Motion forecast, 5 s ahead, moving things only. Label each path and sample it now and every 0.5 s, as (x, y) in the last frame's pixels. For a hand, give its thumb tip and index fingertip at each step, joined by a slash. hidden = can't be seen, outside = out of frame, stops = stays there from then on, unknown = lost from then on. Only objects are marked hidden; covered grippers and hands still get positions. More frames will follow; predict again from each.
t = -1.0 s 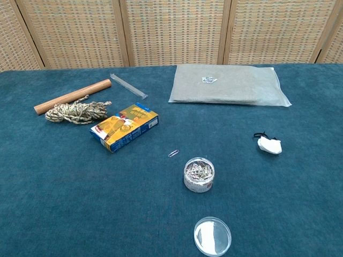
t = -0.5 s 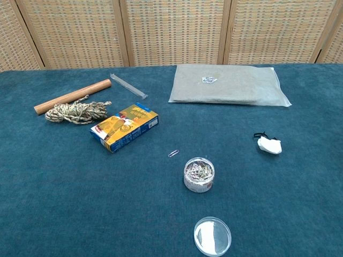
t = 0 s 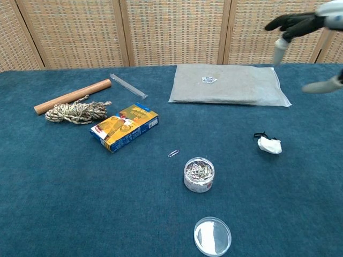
silver paper clip: (174, 154) (174, 154) (174, 154) (174, 154) (173, 154) (176, 150) (181, 138) (184, 141) (188, 161) (192, 166) (195, 167)
five-fingered robot hand: (303, 89)/(275, 65) (207, 124)/(194, 115) (190, 145)/(181, 138) (179, 154)/(173, 148) (173, 156)/(168, 151) (174, 153)/(172, 150) (178, 142)/(178, 140) (182, 144)/(181, 144) (187, 164)/(185, 163) (190, 169)/(189, 168) (195, 167)/(192, 164)

